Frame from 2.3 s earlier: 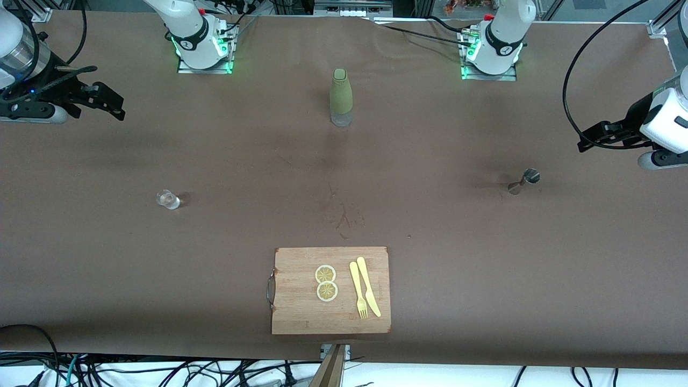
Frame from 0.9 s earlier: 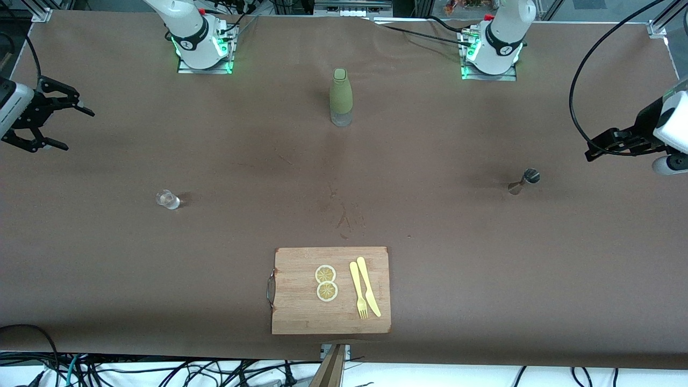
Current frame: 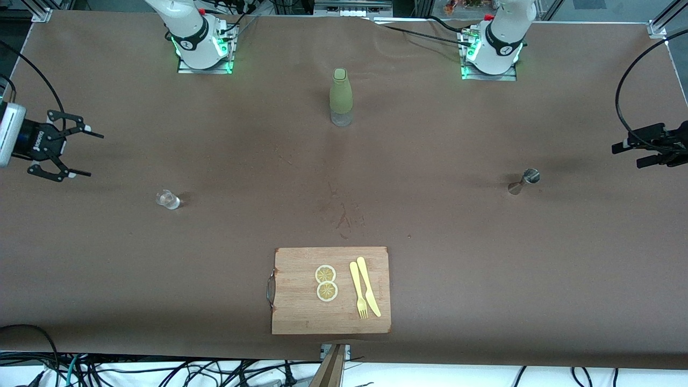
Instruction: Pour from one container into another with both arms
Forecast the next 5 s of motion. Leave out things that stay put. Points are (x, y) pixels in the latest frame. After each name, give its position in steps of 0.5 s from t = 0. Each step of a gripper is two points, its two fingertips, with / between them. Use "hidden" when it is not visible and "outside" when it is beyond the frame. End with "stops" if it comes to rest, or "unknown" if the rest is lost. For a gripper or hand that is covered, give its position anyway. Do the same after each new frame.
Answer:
metal jigger: (523, 182) (523, 182) (523, 182) (523, 182) (523, 182) (523, 182) (523, 182) (523, 182) (523, 183) (509, 187) (477, 195)
robot's left gripper: (613, 150)/(636, 163) (614, 154)/(625, 177) (594, 161)/(602, 189) (573, 164)/(580, 194) (552, 167)/(560, 194) (530, 168)/(537, 194) (514, 172)/(521, 198) (509, 180)/(513, 193) (509, 187)/(510, 189) (501, 191)/(502, 194) (468, 203)/(469, 206)
robot's right gripper: (92, 174)/(104, 140) (122, 198)/(131, 166) (140, 204)/(148, 174) (148, 207)/(156, 178) (155, 210)/(163, 183) (160, 213)/(167, 186) (164, 213)/(171, 187) (167, 211)/(173, 189) (169, 208)/(173, 194) (169, 209)/(173, 194) (160, 216)/(164, 201)

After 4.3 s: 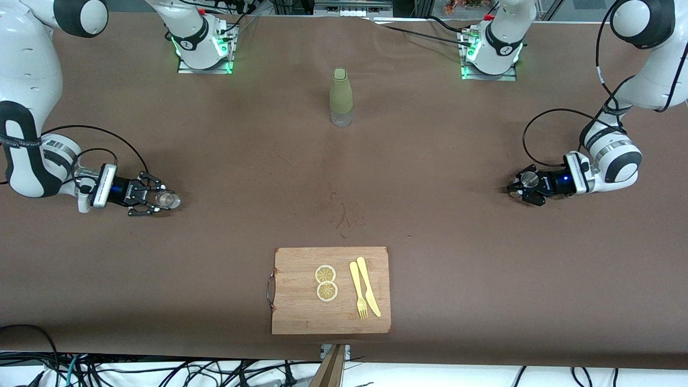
small clear glass cup: (168, 200) (161, 201) (155, 202) (154, 204) (164, 207) (174, 210) (192, 199) (210, 187) (228, 176) (240, 165) (252, 159)
metal jigger: (522, 184) (490, 191) (457, 199) (422, 200) (382, 186) (342, 172) (326, 171) (311, 170) (298, 170) stops
robot's left gripper: (508, 188)/(508, 190) (483, 197)/(484, 200) (446, 207)/(447, 210) (406, 207)/(406, 209) (360, 187)/(360, 190) (328, 173)/(329, 176) (311, 169)/(311, 172) (295, 169)/(295, 172) (284, 170)/(285, 173) stops
robot's right gripper: (169, 208)/(173, 194) (164, 213)/(168, 199) (154, 214)/(158, 199) (156, 213)/(160, 196) (167, 214)/(170, 197) (177, 220)/(182, 202) (200, 224)/(205, 206) (220, 208)/(225, 190) (231, 187)/(236, 169) (244, 173)/(249, 156) (254, 171)/(259, 154)

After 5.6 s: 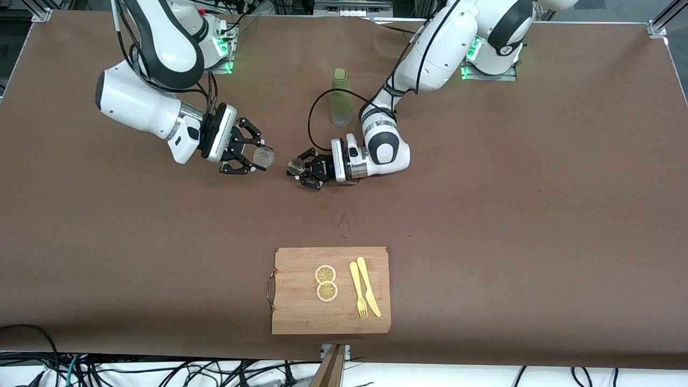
small clear glass cup: (263, 157) (270, 155) (272, 153) (273, 151) (273, 151) (273, 151) (273, 151) (270, 151) (257, 159) (245, 168) (222, 172)
metal jigger: (299, 171) (299, 171) (300, 171) (301, 171) (302, 171) (302, 171) (302, 171) (301, 172) (300, 173) (301, 173) (312, 184)
robot's left gripper: (286, 172)/(286, 175) (286, 173)/(287, 175) (287, 173)/(288, 175) (288, 173)/(289, 176) (290, 174)/(290, 176) (289, 173)/(290, 176) (289, 173)/(289, 176) (288, 174)/(288, 177) (287, 175)/(288, 178) (287, 175)/(288, 178) (297, 187)/(297, 190)
robot's right gripper: (265, 169)/(271, 152) (270, 168)/(276, 151) (271, 165)/(277, 149) (274, 161)/(281, 145) (270, 162)/(277, 147) (271, 161)/(279, 145) (271, 161)/(280, 146) (270, 161)/(279, 146) (255, 170)/(266, 155) (244, 179)/(253, 163) (225, 185)/(232, 169)

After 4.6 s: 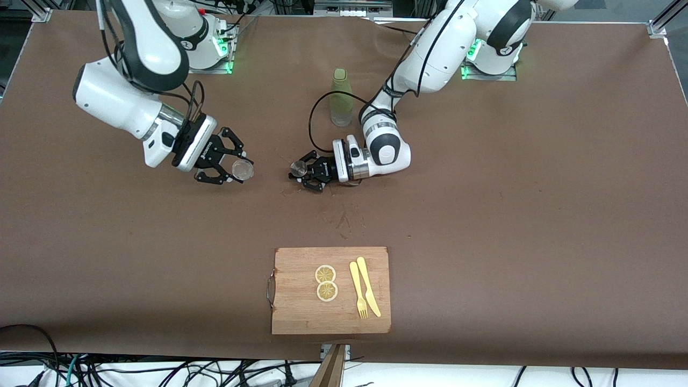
small clear glass cup: (243, 170) (217, 173) (193, 171) (174, 170) (167, 172) (170, 175) stops
metal jigger: (301, 173) (314, 187) (351, 198) (391, 207) (435, 210) (469, 204) (509, 191) (537, 185) (546, 185) stops
robot's left gripper: (288, 175)/(288, 178) (301, 190)/(302, 193) (336, 201)/(337, 204) (378, 206)/(378, 209) (422, 209)/(422, 212) (452, 201)/(452, 204) (490, 188)/(490, 191) (522, 181)/(522, 184) (531, 182)/(530, 185) stops
robot's right gripper: (242, 182)/(251, 165) (220, 185)/(226, 168) (192, 183)/(197, 166) (174, 178)/(178, 162) (170, 179)/(174, 164) (173, 182)/(175, 168) (172, 183)/(175, 169) (175, 184)/(177, 170) (175, 184)/(177, 170) (173, 187)/(176, 165) (163, 192)/(168, 165)

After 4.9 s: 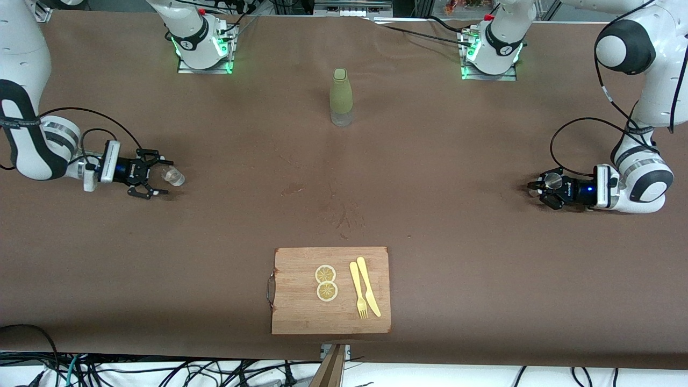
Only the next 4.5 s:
robot's left gripper: (528, 184)/(528, 186) (526, 184)/(526, 187) (525, 184)/(525, 188) (530, 174)/(530, 196) (558, 172)/(558, 199) (598, 170)/(598, 200) (631, 168)/(632, 196) (634, 179)/(643, 201) (626, 177)/(650, 192) (624, 168)/(659, 173)
robot's right gripper: (168, 191)/(173, 164) (137, 184)/(142, 155) (110, 170)/(121, 141) (115, 157)/(135, 135) (121, 137)/(153, 127) (103, 109)/(142, 108) (70, 96)/(113, 95) stops

